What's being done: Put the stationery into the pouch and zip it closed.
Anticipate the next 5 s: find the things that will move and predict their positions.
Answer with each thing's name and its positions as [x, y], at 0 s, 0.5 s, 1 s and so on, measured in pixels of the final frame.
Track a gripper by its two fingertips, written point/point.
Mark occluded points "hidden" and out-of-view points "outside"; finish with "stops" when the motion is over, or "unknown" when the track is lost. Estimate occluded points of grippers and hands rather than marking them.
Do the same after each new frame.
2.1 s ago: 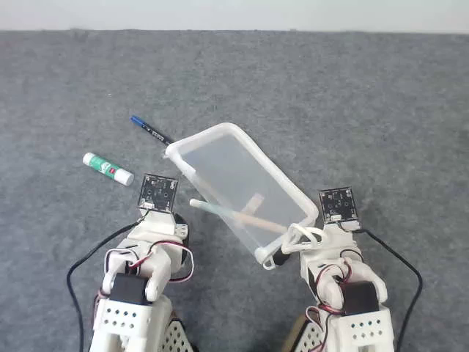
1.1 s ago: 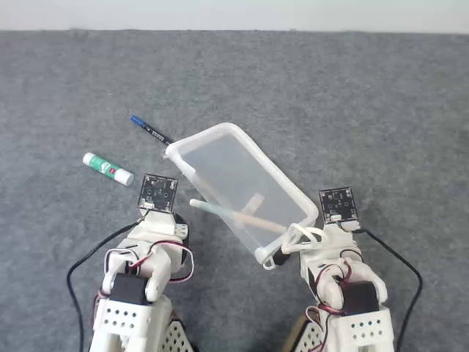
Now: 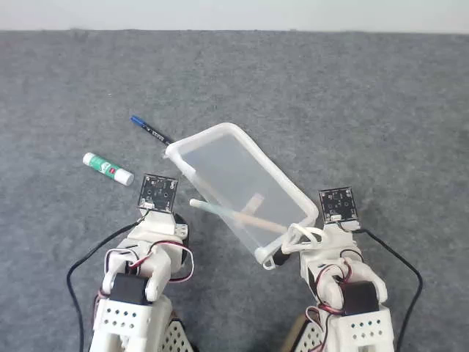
translucent mesh zipper pouch: [242, 191] [242, 191] [248, 189] [260, 189] [273, 201] [276, 211] [274, 217] [275, 214] [273, 207] [259, 204] [265, 217]
left gripper: [169, 217]/[174, 216] [169, 210]/[174, 208] [166, 214]/[172, 213] [160, 213]/[166, 213] [160, 213]/[166, 213] [155, 202]/[165, 200] [183, 191]/[227, 209] [221, 211]/[270, 245] [213, 204]/[262, 231] [186, 179]/[242, 189] [187, 181]/[247, 204]
right gripper: [322, 231]/[329, 230] [322, 231]/[329, 230] [340, 226]/[347, 225] [364, 213]/[378, 210] [398, 193]/[447, 192] [407, 177]/[468, 178] [364, 173]/[418, 170] [354, 170]/[406, 167] [344, 180]/[397, 172] [308, 198]/[357, 177] [312, 174]/[363, 156]

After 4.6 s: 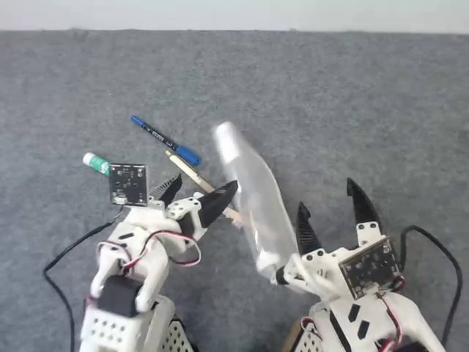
translucent mesh zipper pouch: [256, 204] [267, 220] [270, 224] [270, 225] [273, 229] [274, 231] [274, 232] [274, 232] [274, 232] [274, 232] [271, 221]
left gripper: [181, 174]/[237, 181] [188, 183]/[250, 209] [225, 203]/[280, 245] [264, 219]/[310, 273] [251, 187]/[285, 209] [208, 174]/[259, 190] [185, 168]/[243, 180] [156, 163]/[213, 163] [119, 157]/[174, 140] [103, 156]/[156, 132] [104, 156]/[157, 133]
right gripper: [301, 202]/[349, 177] [315, 167]/[367, 151] [318, 153]/[370, 140] [316, 148]/[367, 136] [314, 158]/[363, 146] [317, 174]/[367, 159] [302, 203]/[341, 180] [282, 241]/[311, 213] [260, 282]/[282, 253] [268, 282]/[277, 268] [265, 234]/[270, 229]

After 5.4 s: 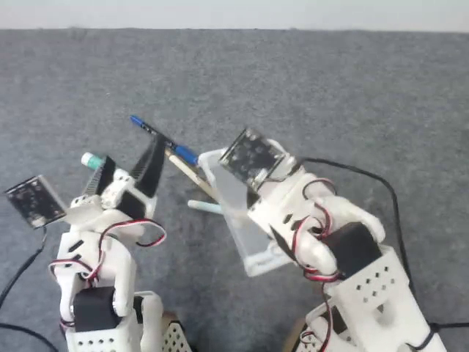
translucent mesh zipper pouch: [256, 202] [248, 178] [243, 170] [241, 169] [239, 168] [236, 164] [232, 159] [229, 155] [239, 160] [250, 168] [241, 172]
pastel blue and pink pen: [236, 213] [240, 197] [239, 202] stops
left gripper: [108, 155]/[161, 135] [128, 162]/[189, 152] [157, 174]/[221, 182] [171, 175]/[230, 188] [176, 172]/[224, 182] [175, 169]/[208, 175] [171, 167]/[189, 170] [169, 165]/[174, 166] [171, 166]/[188, 169] [182, 169]/[209, 176] [189, 172]/[203, 177]
right gripper: [254, 186]/[259, 182] [254, 116]/[263, 111] [254, 93]/[264, 89] [250, 89]/[262, 85] [248, 90]/[260, 87] [270, 94]/[283, 92] [306, 100]/[320, 100] [339, 104]/[354, 106] [344, 108]/[360, 109] [326, 117]/[343, 117] [317, 121]/[344, 116]

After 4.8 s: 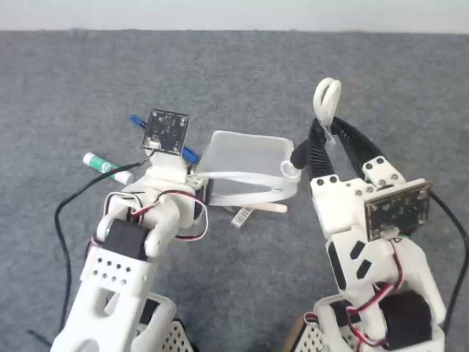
translucent mesh zipper pouch: [246, 169] [233, 176] [209, 153] [171, 151] [141, 157] [132, 161] [134, 164] [136, 166] [136, 166] [134, 166] [127, 165]
left gripper: [192, 173]/[209, 180] [185, 169]/[194, 172] [148, 151]/[155, 153] [108, 153]/[115, 153] [86, 157]/[92, 157] [80, 158]/[86, 158] [83, 157]/[89, 157] [85, 157]/[91, 157] [85, 157]/[91, 157] [82, 157]/[88, 157] [77, 157]/[82, 157]
right gripper: [317, 119]/[332, 118] [318, 124]/[361, 113] [299, 127]/[344, 119] [274, 137]/[314, 131] [261, 156]/[295, 147] [252, 169]/[284, 161] [245, 176]/[276, 174] [237, 183]/[267, 186] [234, 194]/[260, 200] [249, 189]/[268, 198] [257, 177]/[272, 183]

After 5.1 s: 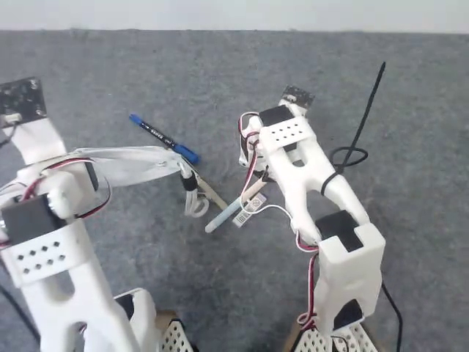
pastel blue and pink pen: [240, 202] [240, 202] [243, 201] [246, 201] [250, 205] [253, 209] [247, 202] [237, 190] [215, 162] [200, 130] [182, 127]
right gripper: [258, 175]/[273, 180] [256, 177]/[267, 185] [258, 173]/[269, 180] [260, 170]/[271, 176] [262, 170]/[274, 175] [262, 171]/[275, 176] [255, 161]/[269, 165] [243, 143]/[259, 145] [211, 122]/[229, 119] [198, 96]/[220, 91] [181, 98]/[203, 92]

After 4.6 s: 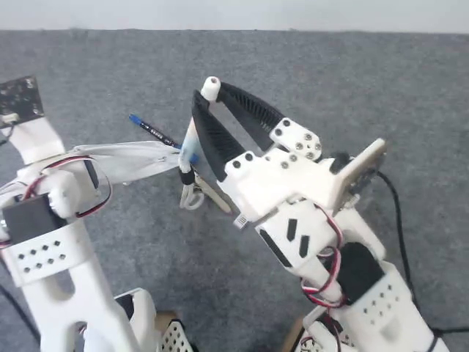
pastel blue and pink pen: [197, 123] [179, 129] [160, 134] [147, 142] [141, 155] [135, 168] stops
right gripper: [196, 91]/[219, 85] [178, 100]/[199, 94] [159, 109]/[180, 103] [147, 123]/[167, 114] [146, 144]/[165, 129] [145, 165]/[162, 144] [152, 175]/[169, 153] [174, 176]/[193, 156] [206, 176]/[224, 162] [225, 161]/[245, 152] [231, 159]/[253, 153]

